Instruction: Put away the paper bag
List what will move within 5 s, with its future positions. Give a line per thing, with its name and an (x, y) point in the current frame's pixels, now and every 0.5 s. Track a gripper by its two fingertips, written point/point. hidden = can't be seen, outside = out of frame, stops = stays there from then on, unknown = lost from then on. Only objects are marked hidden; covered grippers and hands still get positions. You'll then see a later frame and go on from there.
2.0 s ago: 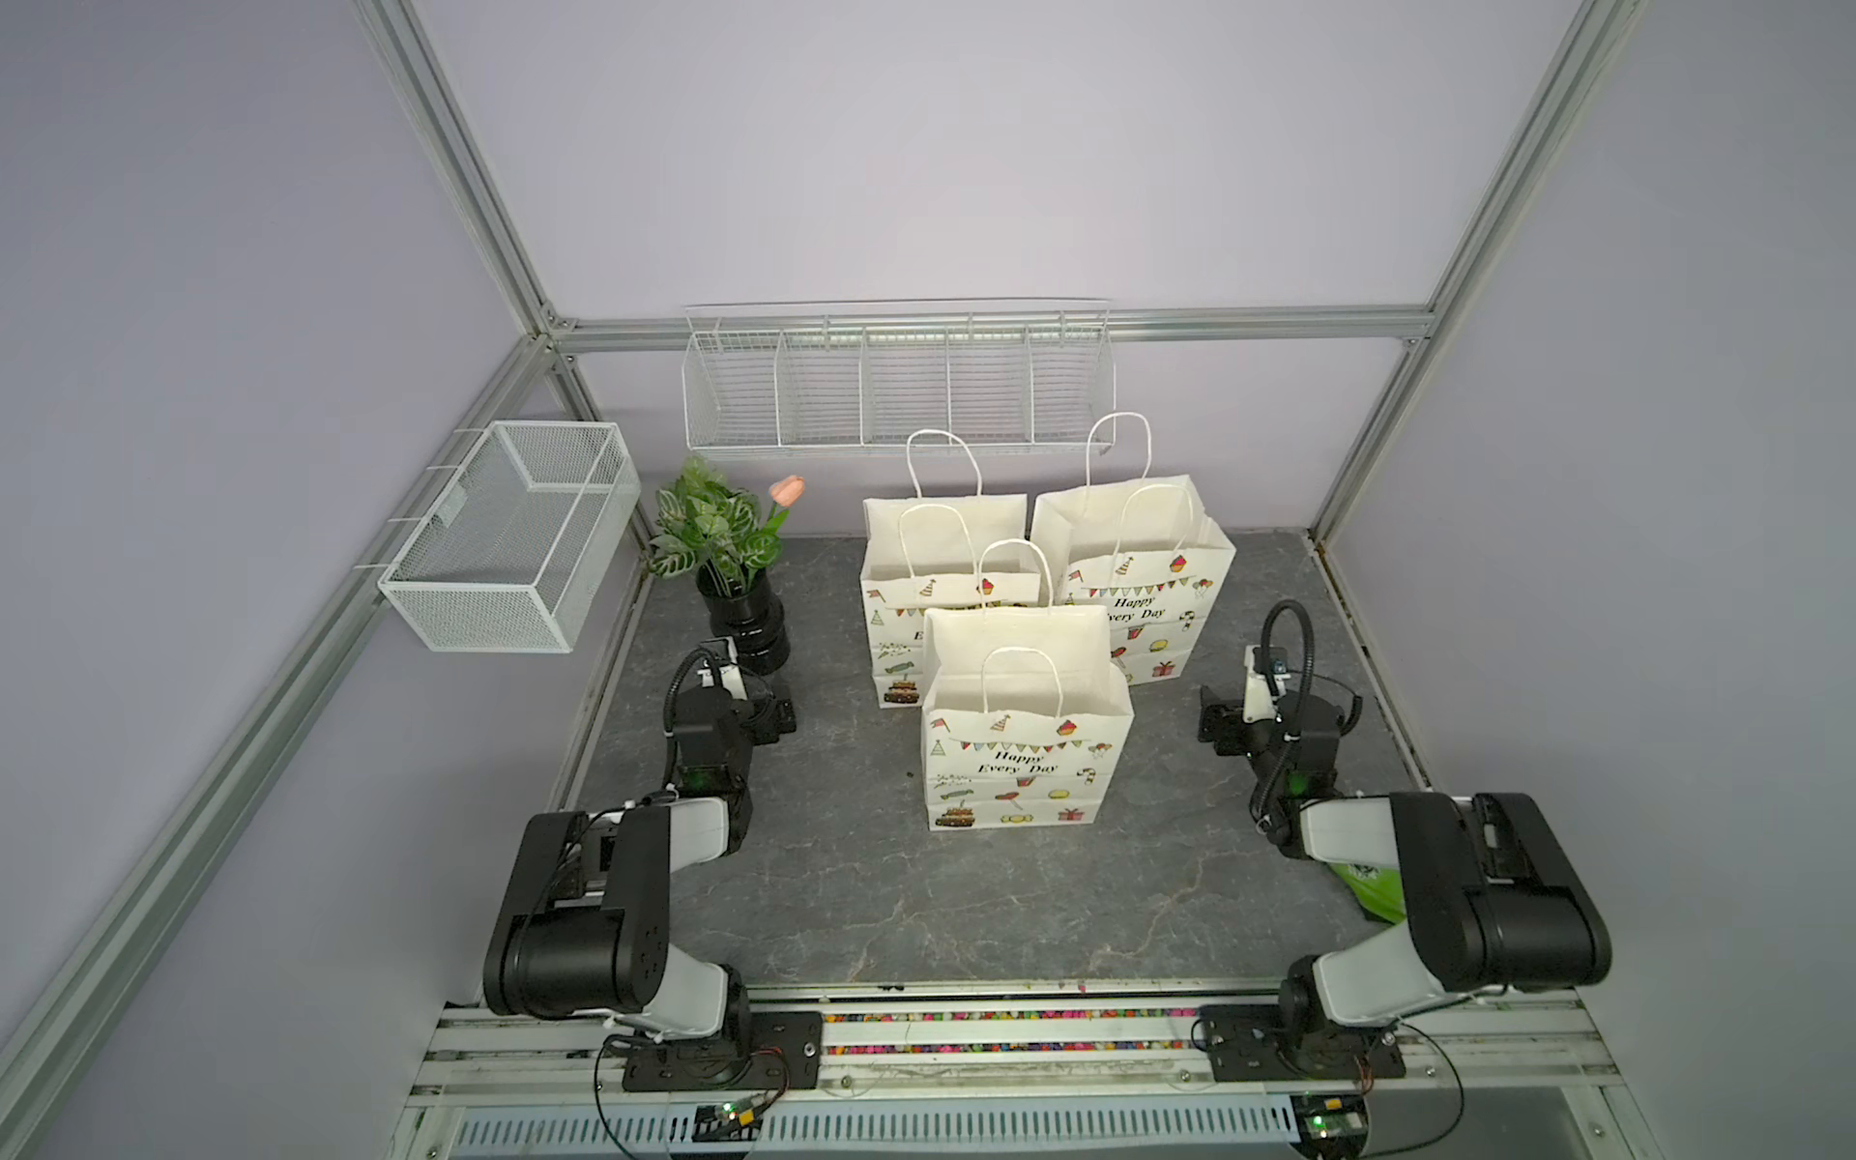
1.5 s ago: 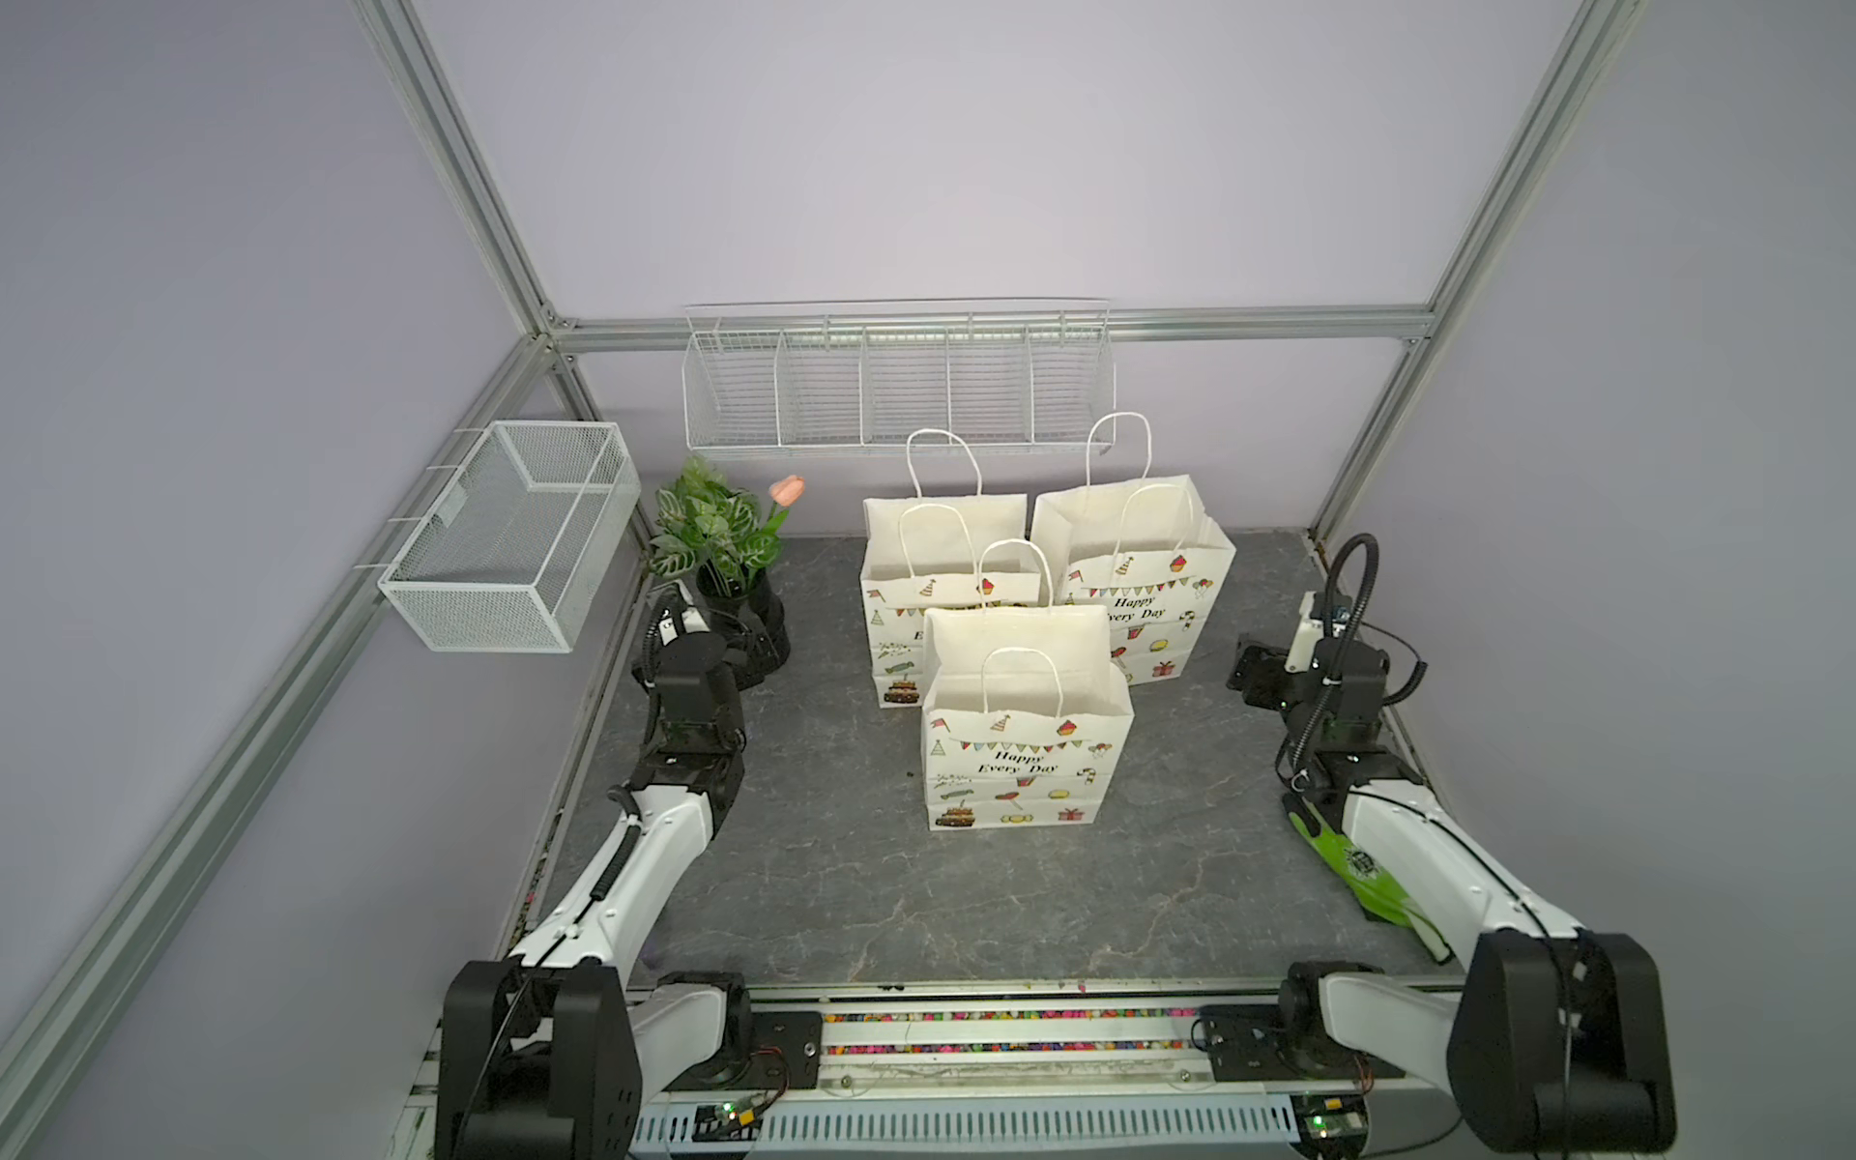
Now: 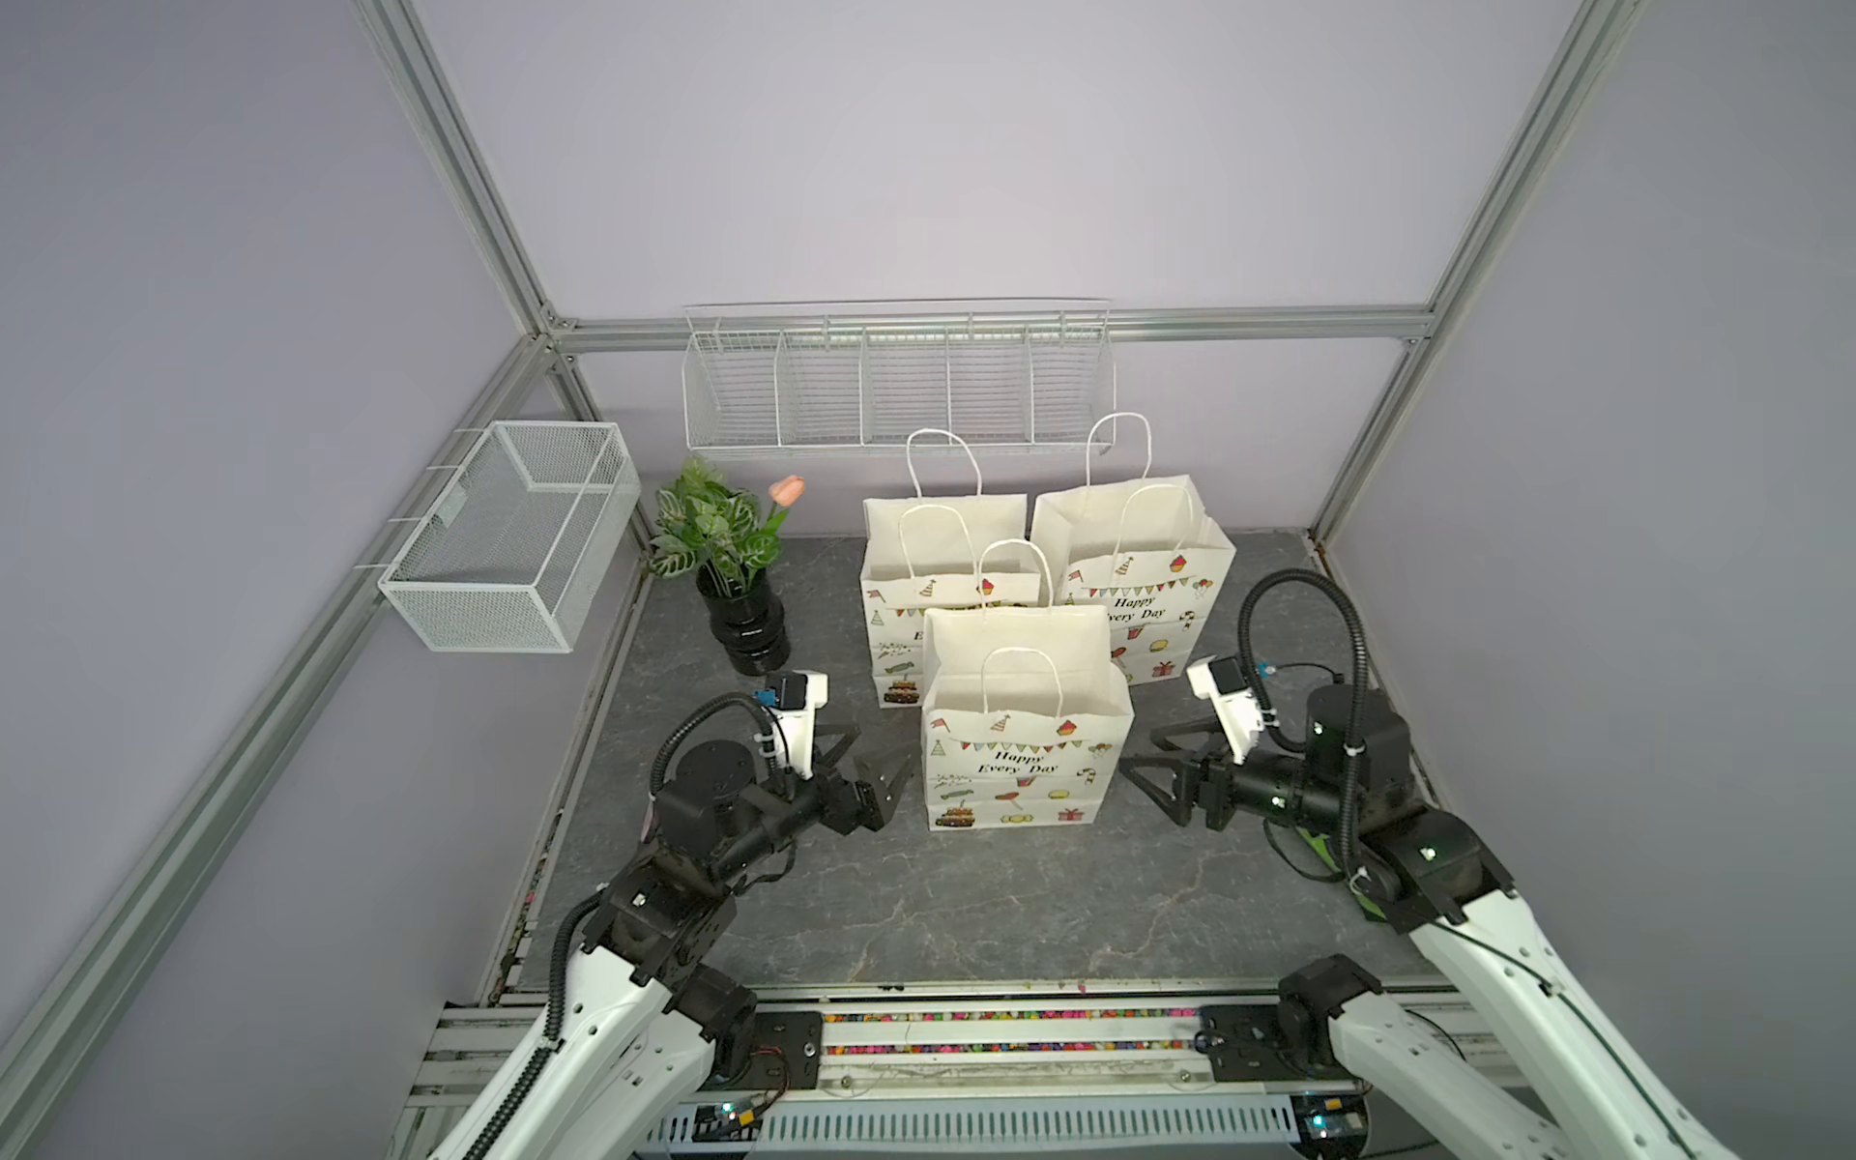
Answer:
robot's left gripper: (860, 727)/(917, 747) (880, 730)/(936, 746) (896, 734)/(951, 753) (923, 721)/(941, 727) (930, 711)/(931, 711) (932, 715)/(932, 715) (944, 724)/(944, 724) (951, 730)/(952, 730) (946, 739)/(947, 740) (946, 737)/(947, 737) (927, 730)/(954, 740)
robot's right gripper: (1117, 758)/(1148, 734) (1079, 733)/(1120, 705) (1081, 720)/(1103, 705) (1086, 716)/(1098, 708) (1081, 727)/(1134, 687) (1087, 722)/(1130, 689) (1077, 725)/(1119, 693) (1074, 719)/(1114, 689) (1059, 726)/(1086, 706) (1063, 724)/(1072, 716) (1080, 710)/(1081, 709)

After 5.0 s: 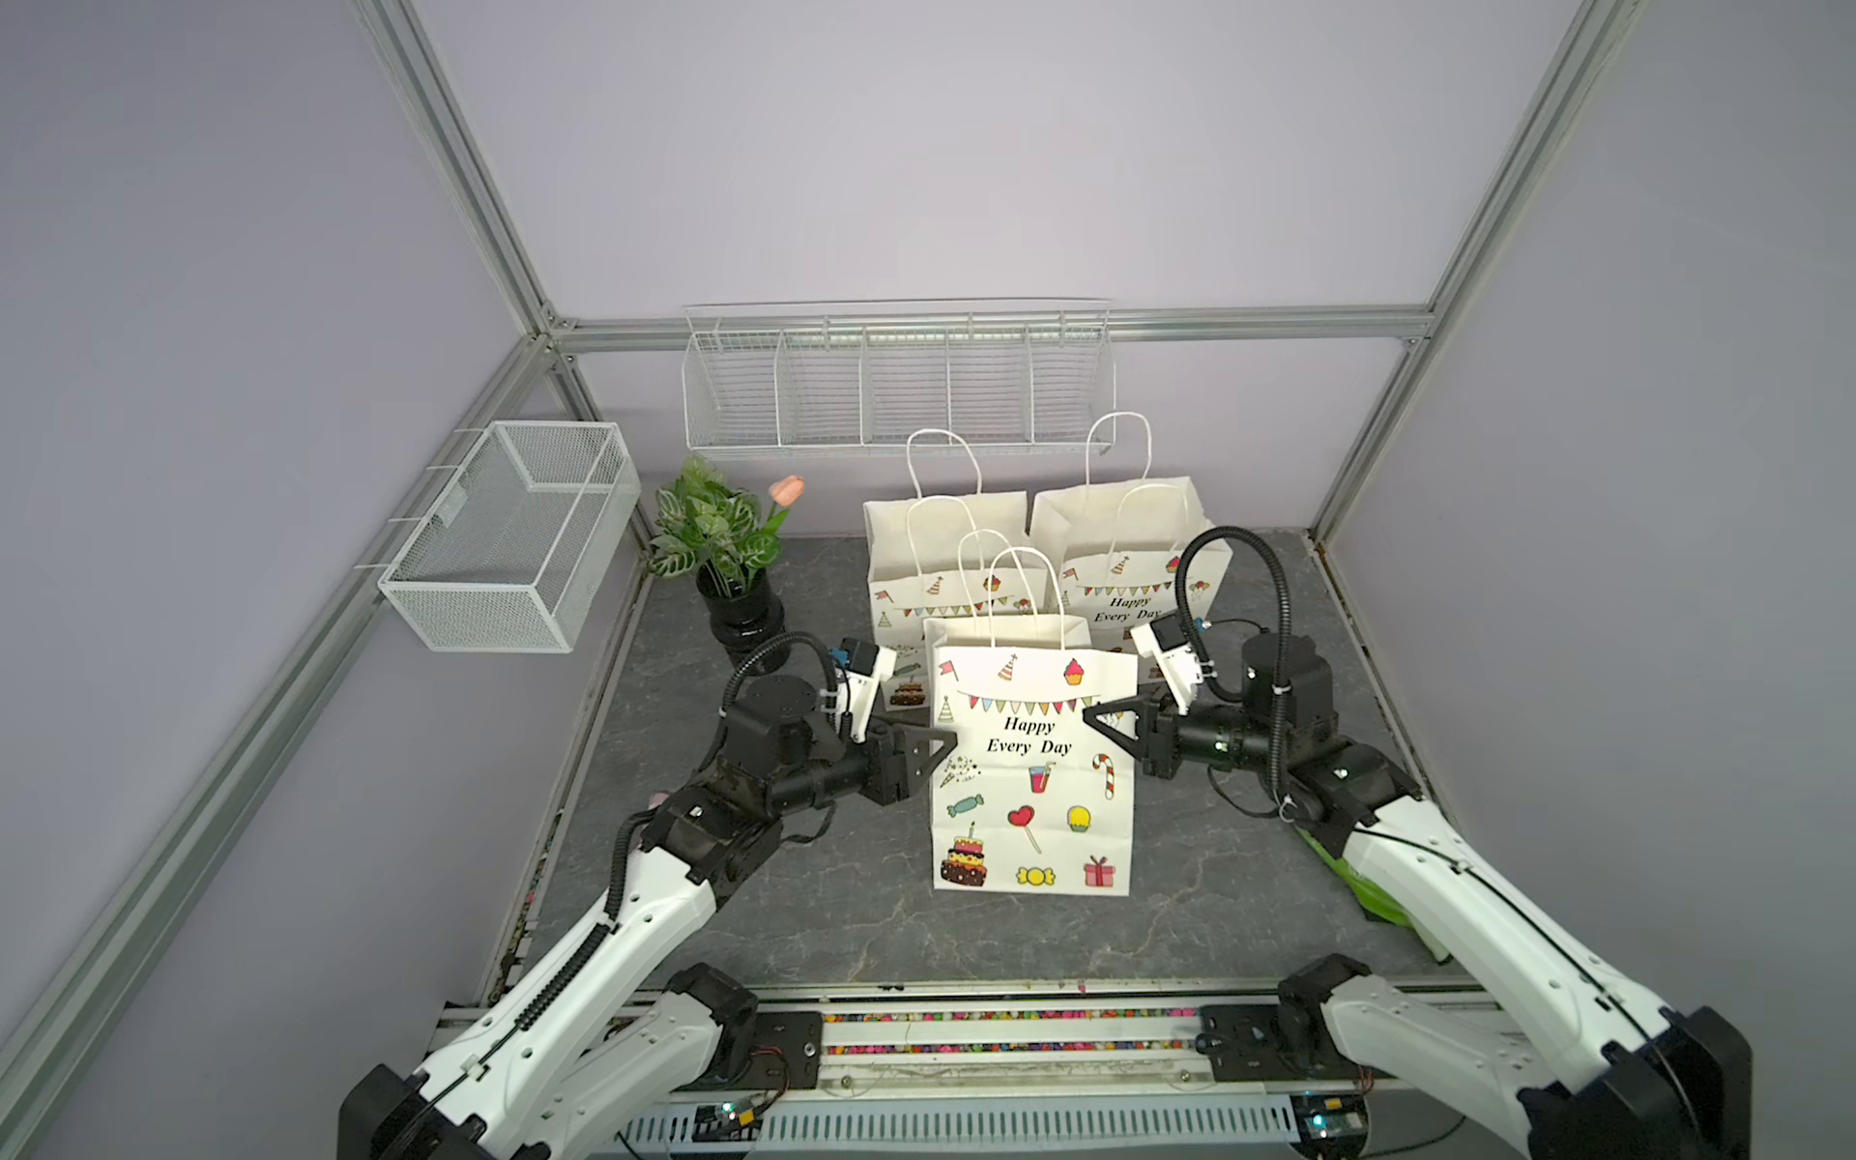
robot's left gripper: (927, 730)/(954, 740) (894, 732)/(945, 752) (952, 735)/(987, 748) (989, 743)/(1004, 752) (996, 744)/(996, 744) (981, 760)/(981, 761) (958, 768)/(958, 768) (965, 760)/(965, 761) (965, 734)/(966, 734) (979, 713)/(979, 714) (979, 698)/(979, 698)
robot's right gripper: (1080, 710)/(1081, 709) (1100, 698)/(1101, 697) (1104, 691)/(1105, 690) (1105, 690)/(1106, 689) (1107, 688)/(1109, 684) (1136, 672)/(1156, 642) (1176, 608)/(1171, 590) (1151, 656)/(1116, 621) (1130, 691)/(1110, 657) (1106, 687)/(1100, 657) (1098, 673)/(1107, 657)

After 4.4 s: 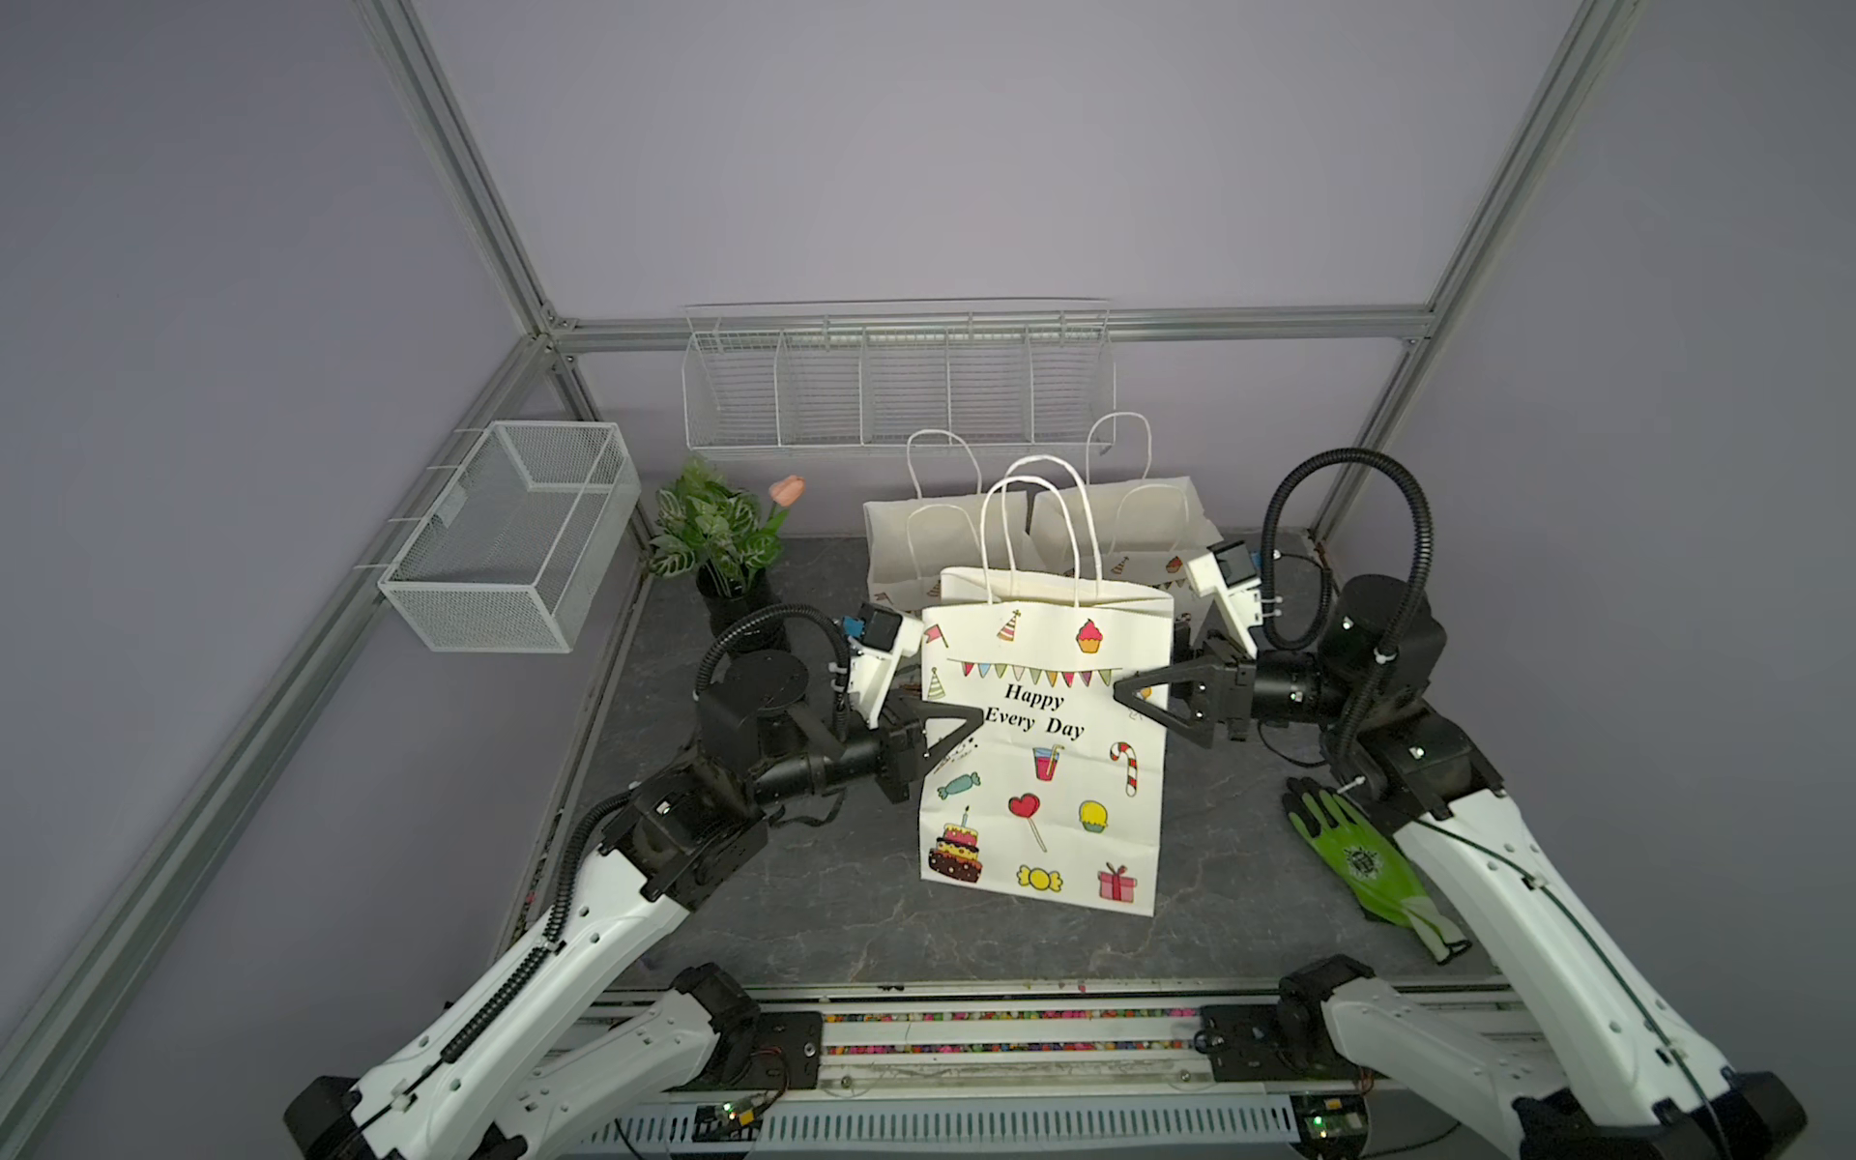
white printed paper gift bag: (1047, 737) (1047, 725) (1053, 731) (1055, 736) (1063, 727) (1049, 717) (1037, 721) (1030, 715) (1022, 706) (1031, 685) (1035, 679)
robot's left gripper: (978, 715)/(978, 715) (979, 698)/(979, 699) (985, 697)/(985, 697) (995, 699)/(996, 700) (942, 675)/(996, 701) (851, 595)/(898, 612) (900, 603)/(922, 646) (908, 668)/(929, 718) (940, 700)/(947, 718) (930, 688)/(953, 740) (941, 719)/(947, 730)
robot's right gripper: (1110, 687)/(1102, 655) (1099, 673)/(1106, 657) (1098, 679)/(1113, 658) (1102, 670)/(1110, 665) (1111, 668)/(1112, 667) (1105, 645)/(1104, 645) (1093, 643)/(1091, 642) (1098, 626)/(1097, 625) (1078, 619)/(1077, 618) (1087, 596)/(1086, 595) (1093, 581)/(1092, 581)

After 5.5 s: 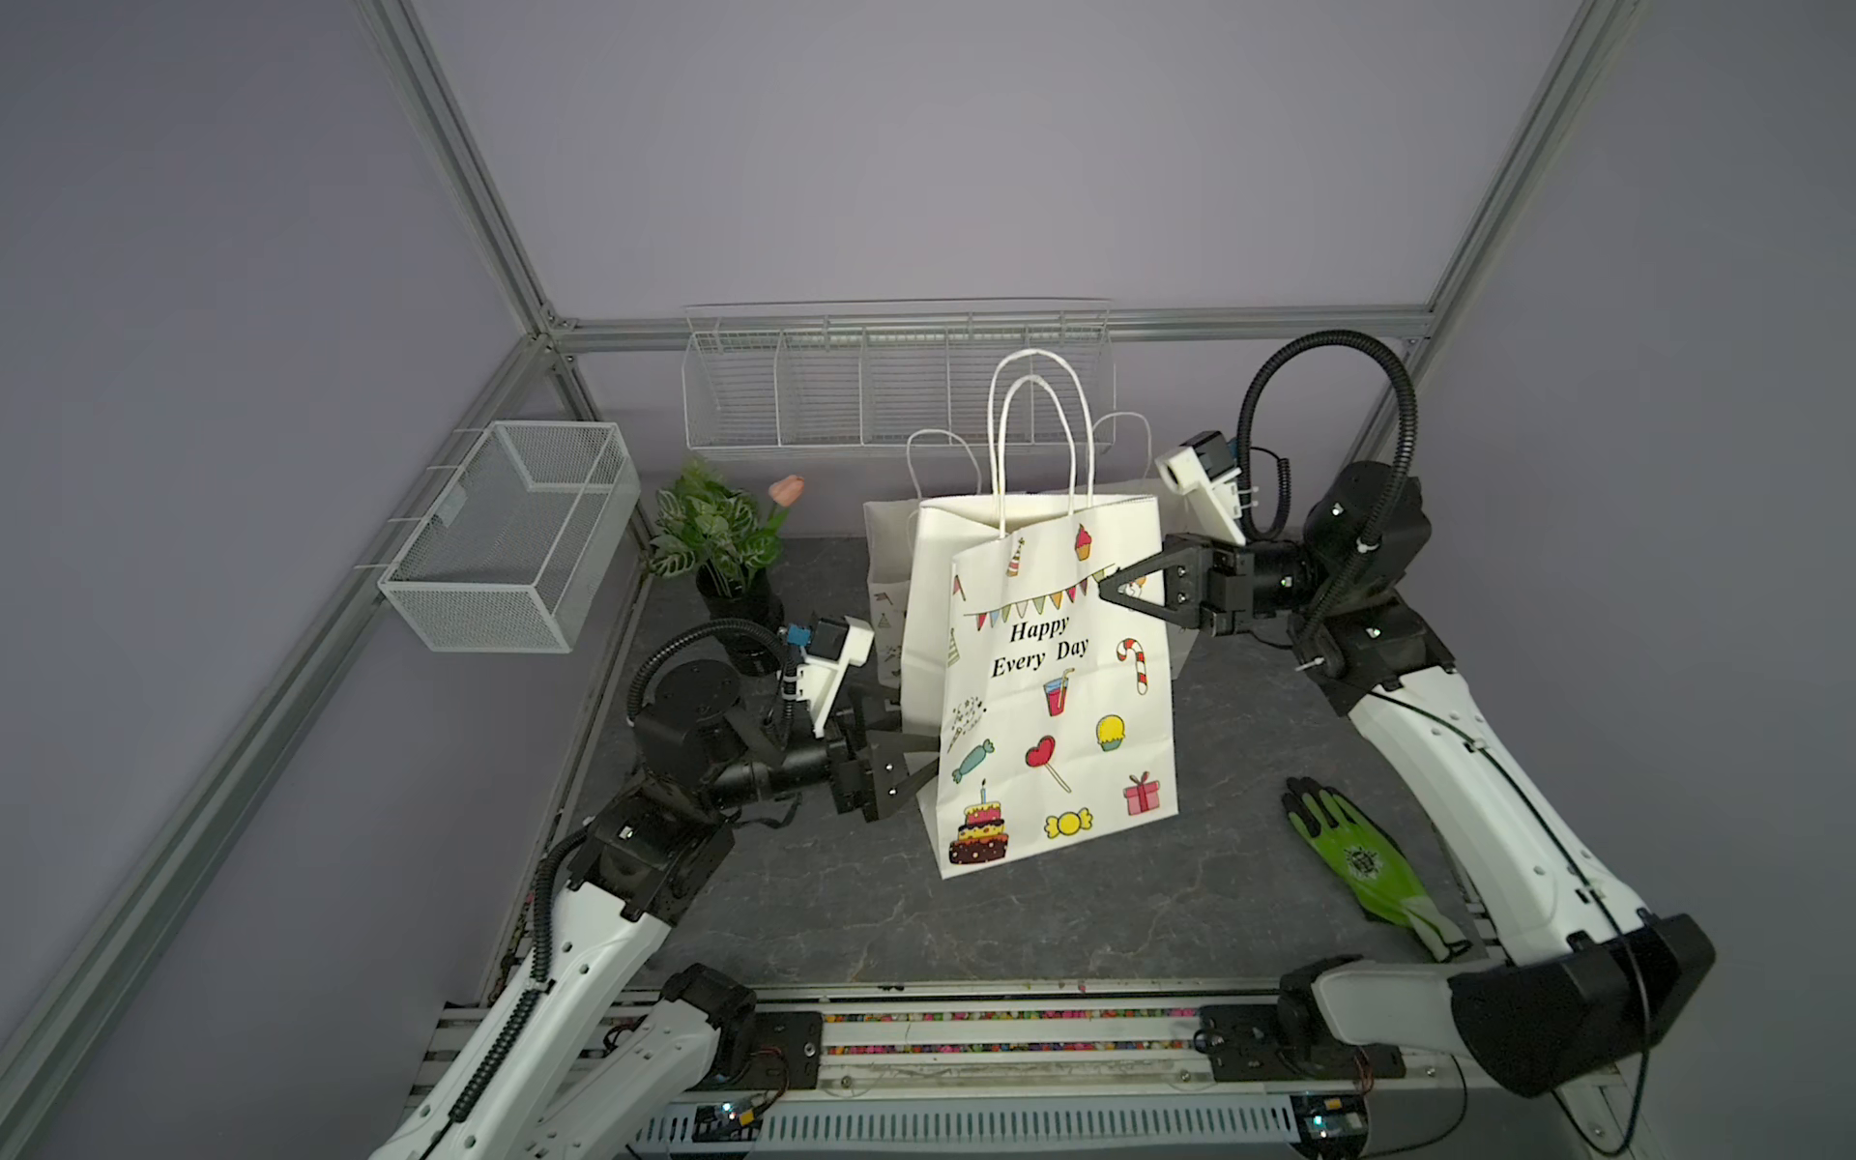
robot's left gripper: (927, 703)/(955, 748) (872, 664)/(910, 720) (946, 705)/(970, 735) (973, 722)/(977, 726) (967, 728)/(990, 753) (960, 723)/(989, 751) (976, 661)/(980, 664) (853, 632)/(918, 674) (906, 652)/(947, 703) (930, 642)/(963, 676) (943, 647)/(978, 690)
robot's right gripper: (1099, 586)/(1098, 586) (1090, 600)/(1090, 600) (1088, 587)/(1088, 586) (1090, 580)/(1090, 579) (1103, 571)/(1103, 570) (1100, 578)/(1100, 578) (1092, 619)/(1092, 618) (1105, 635)/(1104, 634) (1101, 615)/(1100, 614) (1091, 604)/(1091, 603) (1087, 605)/(1086, 604)

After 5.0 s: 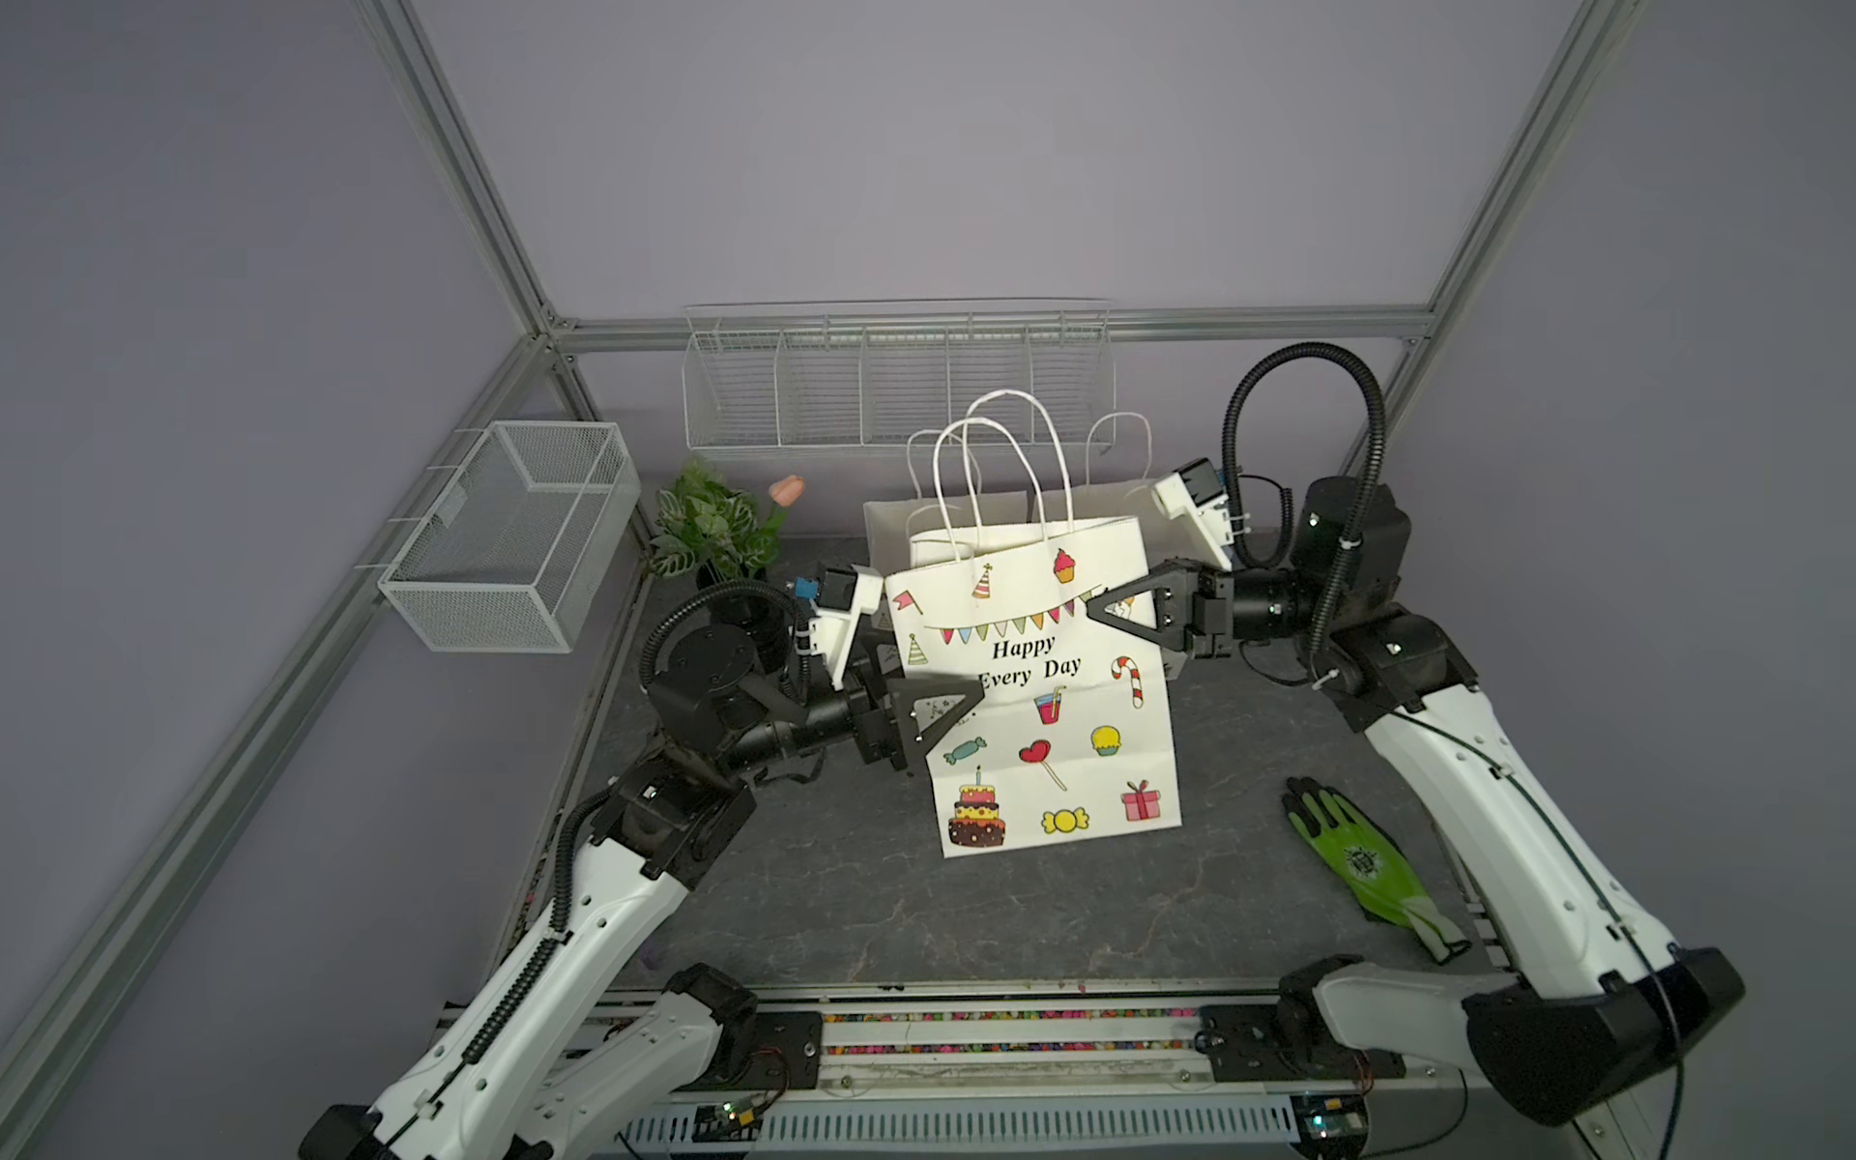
white printed paper gift bag: (1035, 681) (1064, 699) (1060, 685) (1054, 668) (1047, 650) (1036, 643) (1027, 640) (1018, 638) (1009, 641) (1018, 650) (1030, 673)
robot's left gripper: (943, 647)/(978, 690) (872, 637)/(925, 694) (880, 604)/(931, 655) (892, 622)/(937, 673) (833, 626)/(896, 671) (821, 619)/(887, 666) (913, 616)/(946, 656) (948, 650)/(950, 653) (946, 649)/(946, 649) (950, 647)/(950, 647) (934, 637)/(953, 668)
robot's right gripper: (1087, 605)/(1086, 604) (1127, 624)/(1126, 623) (1135, 620)/(1134, 618) (1088, 557)/(1087, 556) (1083, 542)/(1081, 542) (1079, 540)/(1077, 539) (1067, 548)/(1066, 548) (1065, 542)/(1064, 542) (1073, 589)/(1054, 577) (1074, 636)/(1062, 624) (1067, 649)/(1067, 648)

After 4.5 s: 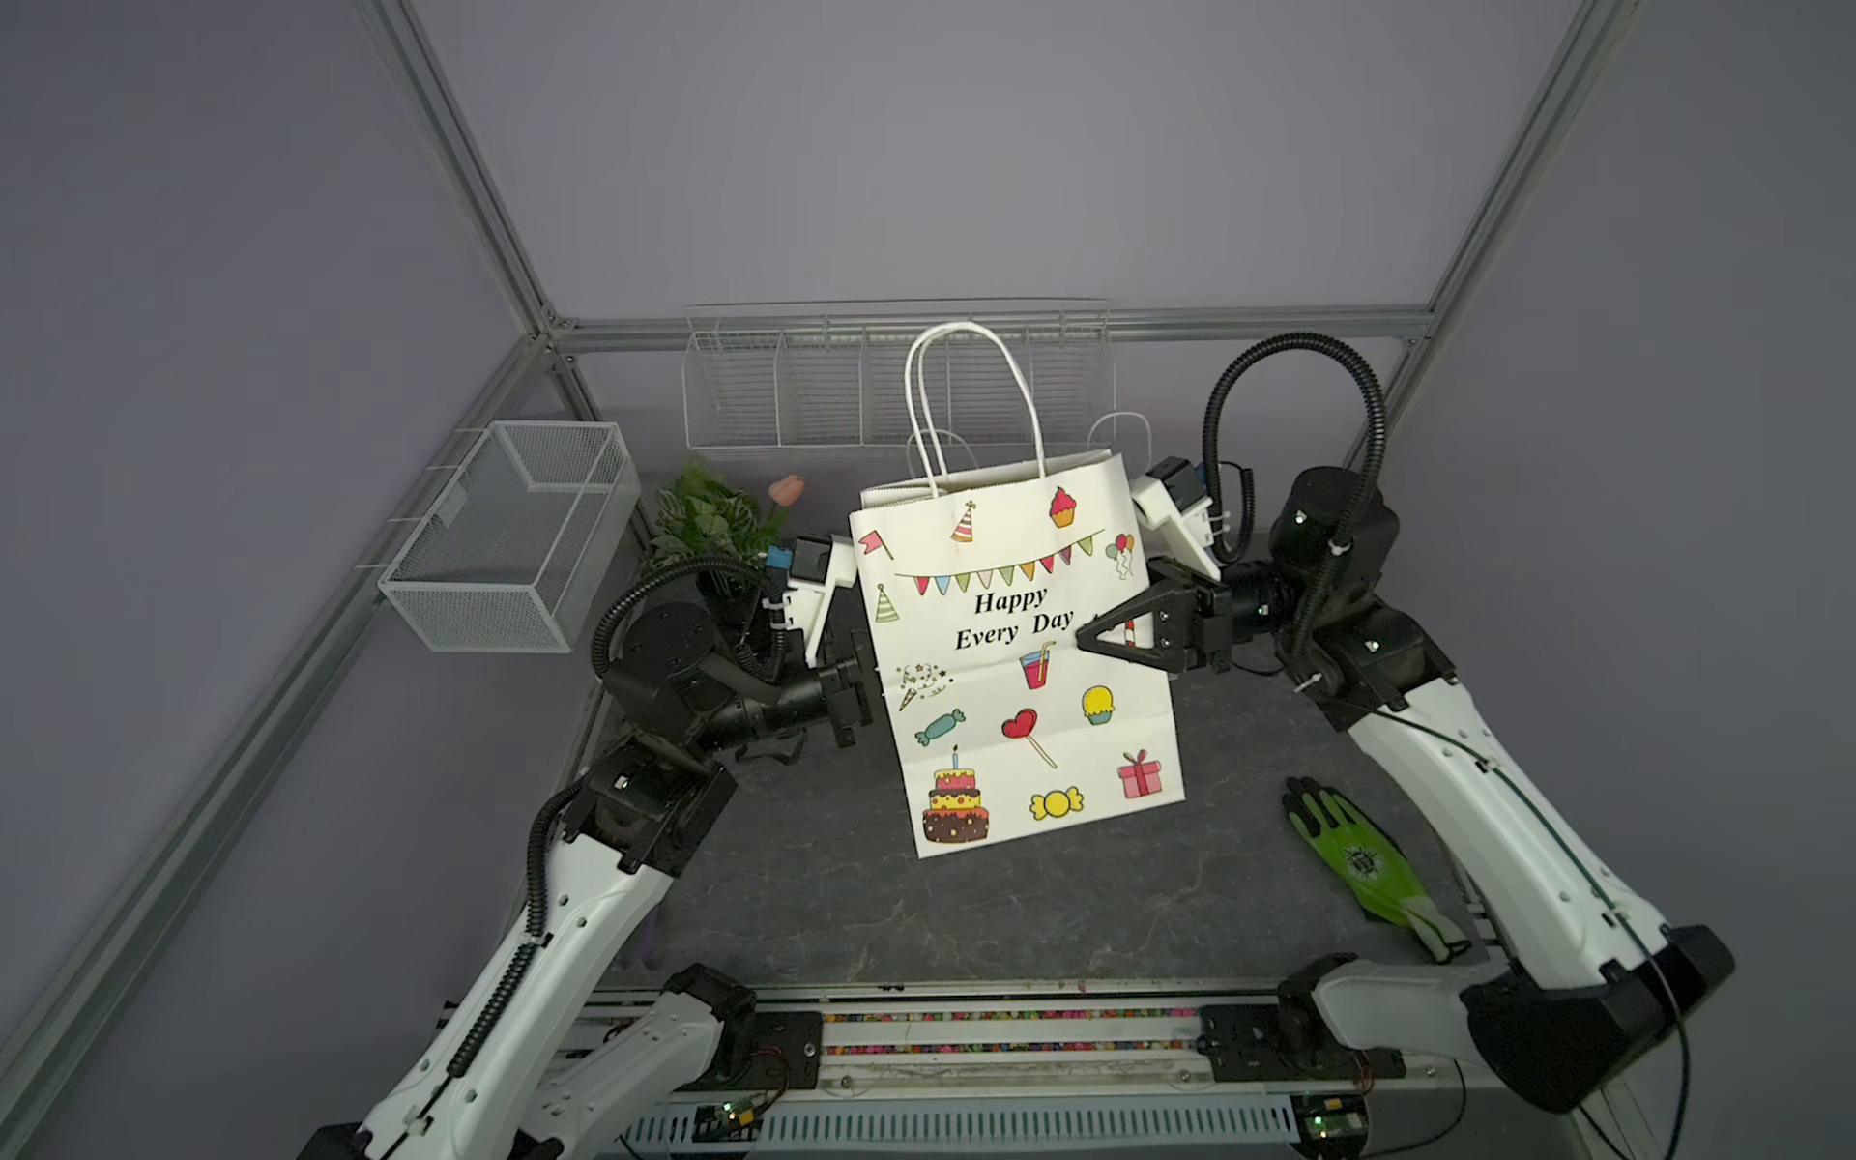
white printed paper gift bag: (1018, 650) (1030, 673) (1027, 663) (1025, 653) (1024, 645) (1024, 652) (1029, 674) (1031, 686) (1029, 681) (1028, 671) (1027, 661)
robot's left gripper: (950, 647)/(950, 647) (934, 637)/(953, 668) (816, 619)/(865, 694) (914, 607)/(949, 648) (962, 645)/(972, 657) (961, 665)/(961, 665) (967, 682)/(967, 682) (976, 686)/(976, 686) (968, 675)/(968, 675) stops
robot's right gripper: (1074, 636)/(1062, 624) (1067, 649)/(1067, 648) (1095, 650)/(1093, 648) (1075, 635)/(1074, 634) (1067, 621)/(1066, 620) (1074, 625)/(1070, 619) (1122, 587)/(1113, 568) (1114, 581)/(1108, 566) (1116, 644)/(1109, 624) (1090, 664)/(1089, 662) (1089, 684)/(1087, 676)

